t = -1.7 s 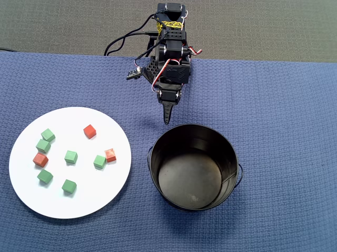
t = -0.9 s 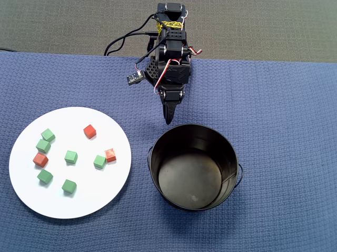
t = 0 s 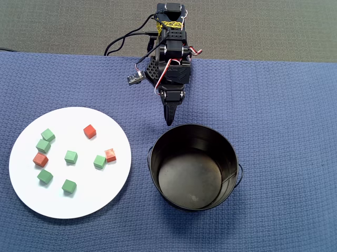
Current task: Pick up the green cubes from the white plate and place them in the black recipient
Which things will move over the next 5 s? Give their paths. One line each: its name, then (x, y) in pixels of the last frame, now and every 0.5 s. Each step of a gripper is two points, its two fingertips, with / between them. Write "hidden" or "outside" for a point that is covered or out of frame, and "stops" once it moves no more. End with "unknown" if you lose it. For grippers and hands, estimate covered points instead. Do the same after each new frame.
gripper: (168, 122)/(168, 122) (168, 119)/(168, 119) (169, 119)/(169, 119) (170, 120)/(170, 120) (169, 123)/(169, 123) (148, 114)/(151, 116) (99, 128)/(102, 133) (82, 133)/(86, 141) (82, 139)/(83, 147) (70, 146)/(68, 154) (72, 149)/(68, 157)

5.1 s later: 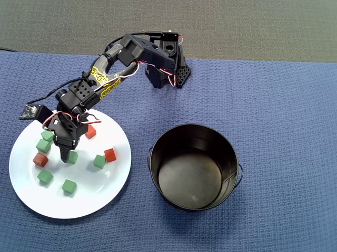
green cube: (71, 157) (73, 155) (108, 148) (144, 142) (164, 151) (172, 172) (180, 192) (184, 200) stops
gripper: (71, 150)/(68, 157) (72, 151)/(70, 156) (67, 151)/(67, 152) (109, 132)/(108, 134) (187, 151)/(188, 154) (136, 148)/(137, 154) (94, 153)/(94, 162) (91, 150)/(87, 163) (95, 151)/(90, 163) (98, 151)/(93, 163) (100, 155)/(96, 166)

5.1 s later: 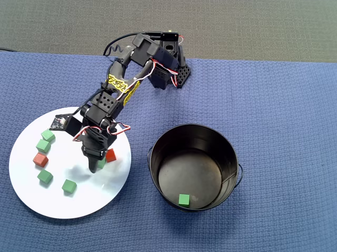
green cube: (100, 162) (100, 162) (100, 161) (100, 161) (100, 161) (99, 159) (91, 149) (140, 151) (199, 165) (193, 180) (177, 177)
gripper: (101, 156)/(97, 167) (104, 157)/(101, 167) (104, 158)/(103, 162) (104, 158)/(102, 165) (103, 159)/(101, 164) (103, 159)/(102, 161) (93, 149)/(92, 151) (123, 153)/(122, 155) (204, 153)/(205, 155) (172, 151)/(181, 163) (69, 141)/(80, 153)

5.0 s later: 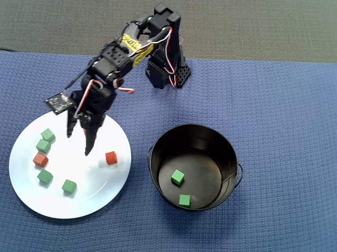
green cube: (48, 135) (48, 135) (48, 135) (48, 135) (48, 135) (38, 134) (54, 125) (131, 138) (195, 152) (194, 171) (193, 189)
gripper: (69, 141)/(80, 153) (49, 135)/(62, 147) (40, 126)/(53, 138) (40, 130)/(51, 140) (40, 133)/(47, 140) (34, 136)/(35, 137) (53, 127)/(53, 129) (132, 139)/(132, 140) (197, 152)/(198, 154) (145, 149)/(152, 156) (62, 151)/(68, 156)

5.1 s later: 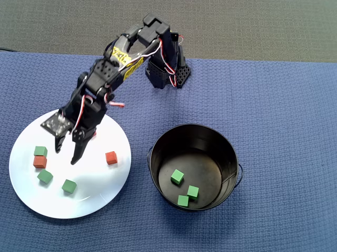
green cube: (69, 186) (69, 186) (69, 186) (69, 186) (69, 186) (69, 186) (68, 186) (65, 184) (66, 175) (102, 150) (171, 152)
gripper: (58, 155)/(65, 160) (50, 168)/(58, 174) (60, 177)/(75, 186) (65, 183)/(83, 193) (63, 183)/(81, 194) (59, 183)/(75, 194) (59, 185)/(75, 195) (58, 186)/(63, 189) (60, 180)/(62, 182) (89, 152)/(91, 153) (187, 139)/(188, 140)

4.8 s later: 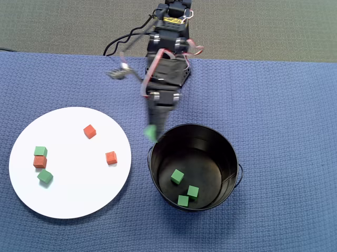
green cube: (151, 133) (201, 180) (205, 182) stops
red cube: (40, 162) (40, 162) (40, 162) (40, 162) (40, 162) (40, 162) (40, 162) (41, 160) (42, 156) stops
gripper: (153, 137)/(154, 138) (193, 141)/(203, 148) (93, 150)/(106, 159) (40, 164)/(52, 176) (34, 172)/(45, 184) (34, 171)/(45, 183) (35, 172)/(46, 184) (34, 171)/(45, 183) (35, 172)/(46, 184) (33, 175)/(41, 184) (33, 174)/(35, 177)

